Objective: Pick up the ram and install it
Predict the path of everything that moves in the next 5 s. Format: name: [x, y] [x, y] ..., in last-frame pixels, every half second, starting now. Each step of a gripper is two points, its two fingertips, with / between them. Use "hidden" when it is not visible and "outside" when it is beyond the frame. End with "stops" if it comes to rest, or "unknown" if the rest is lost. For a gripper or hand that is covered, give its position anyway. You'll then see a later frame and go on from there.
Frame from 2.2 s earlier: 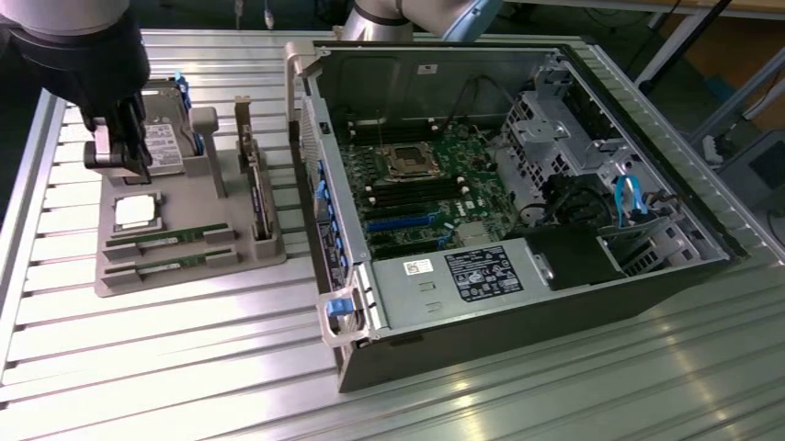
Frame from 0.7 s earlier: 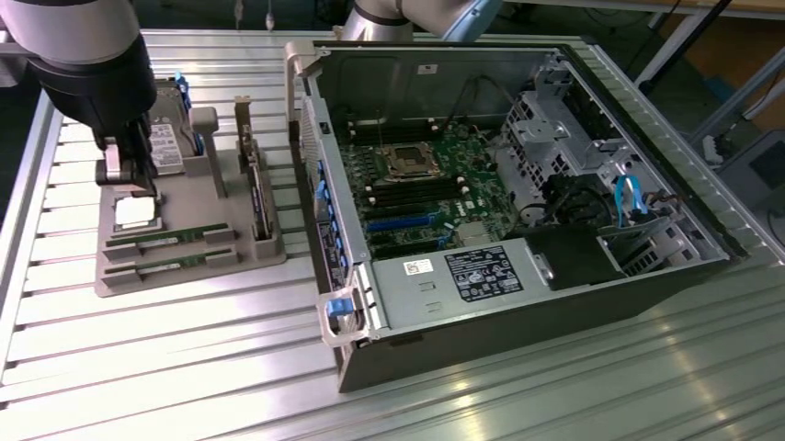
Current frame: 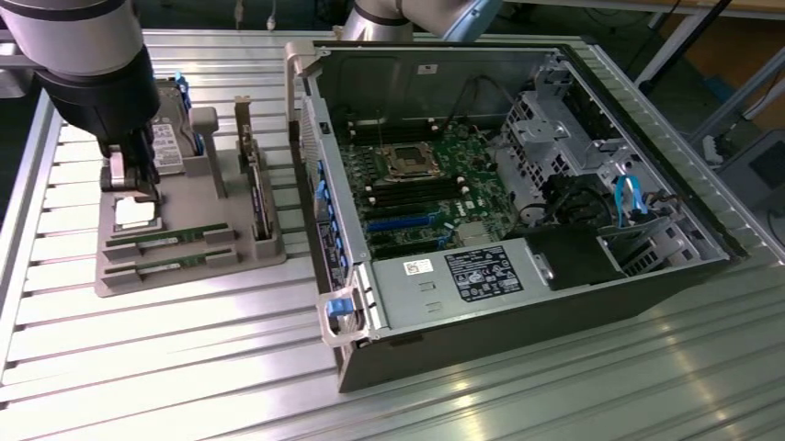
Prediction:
robot gripper: [143, 202]/[146, 191] [143, 204]/[146, 193] [143, 208]/[146, 197] [143, 214]/[146, 203] [143, 220]/[145, 209] [142, 225]/[144, 214] [141, 230]/[143, 219] [140, 236]/[142, 225] [140, 237]/[142, 226] stops

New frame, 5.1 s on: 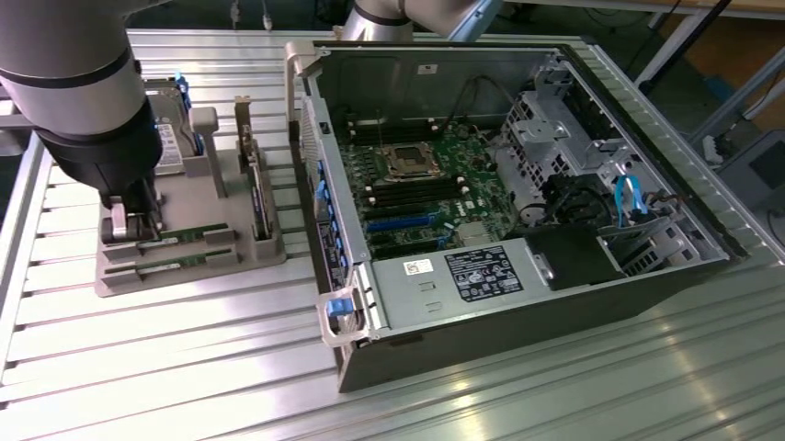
robot gripper: [142, 244]/[145, 233] [145, 249]/[147, 238] [146, 253]/[149, 242] [147, 255]/[149, 243] [147, 258]/[149, 247] [146, 263]/[149, 251] [146, 263]/[148, 252] [147, 264]/[149, 253] stops

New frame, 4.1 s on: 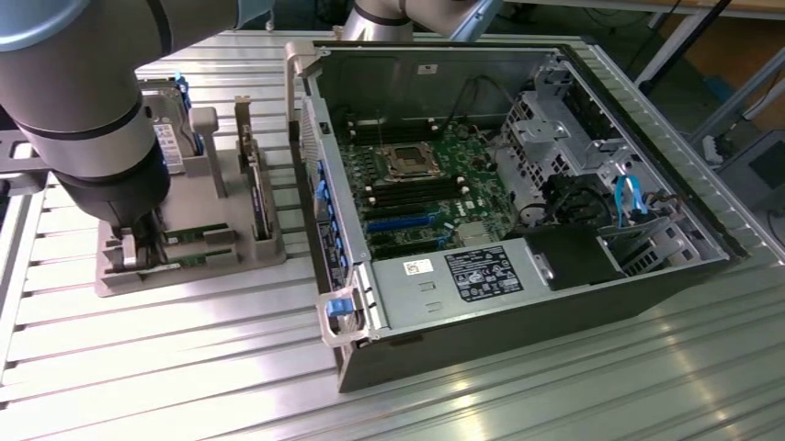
robot gripper: [150, 267]/[152, 256] [151, 268]/[153, 257] [152, 268]/[154, 257] [153, 269]/[155, 258] [154, 269]/[155, 258] [161, 269]/[162, 258] [171, 267]/[172, 256] [174, 267]/[175, 256] [177, 267]/[178, 256] stops

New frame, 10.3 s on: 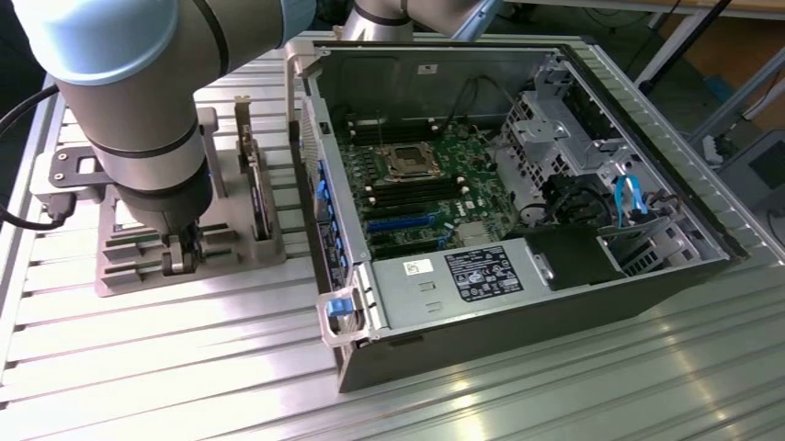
green RAM stick: [171, 263] [170, 262] [169, 260] [168, 259] [167, 257] [166, 256] [165, 254] [163, 250] [161, 246] [159, 242] [156, 239]
robot gripper: [185, 263]/[185, 258] [184, 262]/[184, 257] [184, 260]/[184, 255] [183, 259]/[183, 254] [182, 257]/[182, 252] [181, 255]/[181, 250] [180, 253]/[180, 248] [178, 249]/[178, 244] [176, 245]/[176, 240] [173, 241]/[173, 236] [171, 237]/[171, 233]

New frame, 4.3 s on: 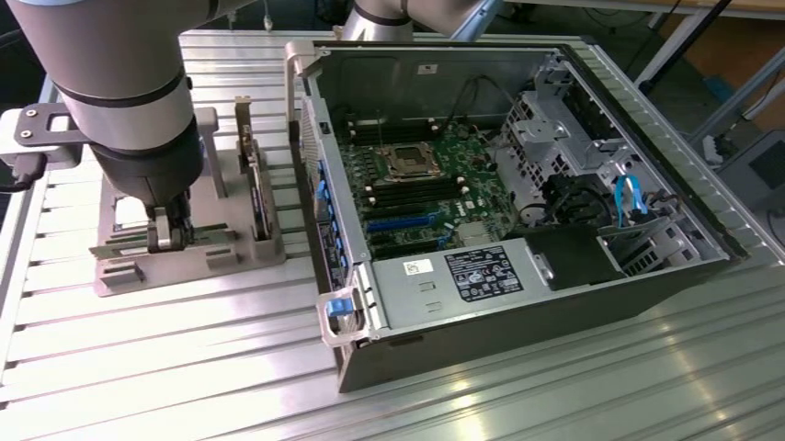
green RAM stick: [159, 244] [157, 240] [155, 237] [153, 234] [151, 230] [148, 226] [146, 222] [143, 217] [139, 212] [136, 206] [133, 201]
robot gripper: [174, 243]/[174, 238] [172, 239]/[172, 234] [170, 235]/[170, 230] [168, 232]/[168, 227] [166, 228]/[166, 223] [164, 224]/[164, 219] [162, 219]/[162, 214] [160, 214]/[160, 209] [158, 208]/[158, 203] [155, 203]/[155, 198] [152, 198]/[152, 193]

